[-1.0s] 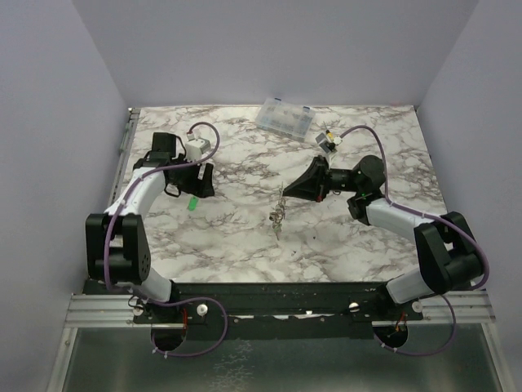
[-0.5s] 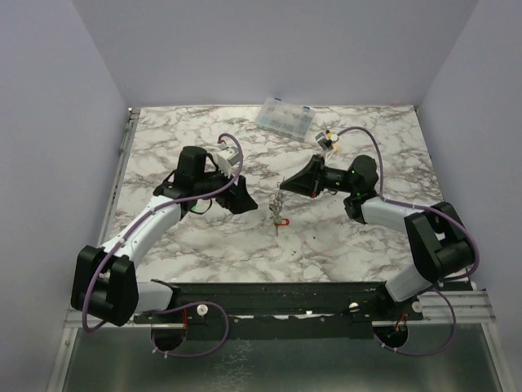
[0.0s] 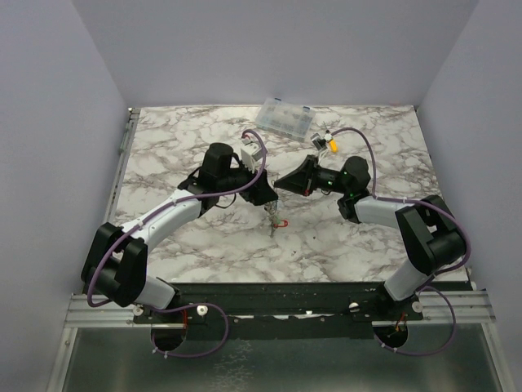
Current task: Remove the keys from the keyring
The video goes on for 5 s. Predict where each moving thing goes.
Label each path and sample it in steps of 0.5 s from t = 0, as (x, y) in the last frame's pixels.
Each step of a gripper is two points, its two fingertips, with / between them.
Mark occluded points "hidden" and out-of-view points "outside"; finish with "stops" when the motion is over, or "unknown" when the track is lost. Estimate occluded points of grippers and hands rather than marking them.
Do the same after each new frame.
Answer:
grey keyring plate with tagged keys: (274, 206) (282, 188) (282, 185) (285, 185) (286, 185) (296, 216) (294, 209) (289, 191) stops
robot's left gripper: (269, 188)/(278, 196) (272, 187)/(273, 187) (269, 185)/(269, 185) (273, 185)/(273, 185) (259, 178)/(265, 183) (209, 169)/(228, 177) (203, 172)/(224, 180) (200, 178)/(222, 185) (196, 175)/(220, 180) (176, 147)/(203, 150) (170, 171)/(197, 171)
robot's right gripper: (274, 182)/(274, 182) (272, 183)/(272, 181) (294, 180)/(297, 167) (292, 186)/(294, 174) (297, 187)/(296, 187) (310, 209)/(310, 209) (305, 215)/(305, 214) (297, 190)/(297, 188) (302, 178)/(308, 171) (335, 157)/(350, 147) (343, 178)/(361, 174)

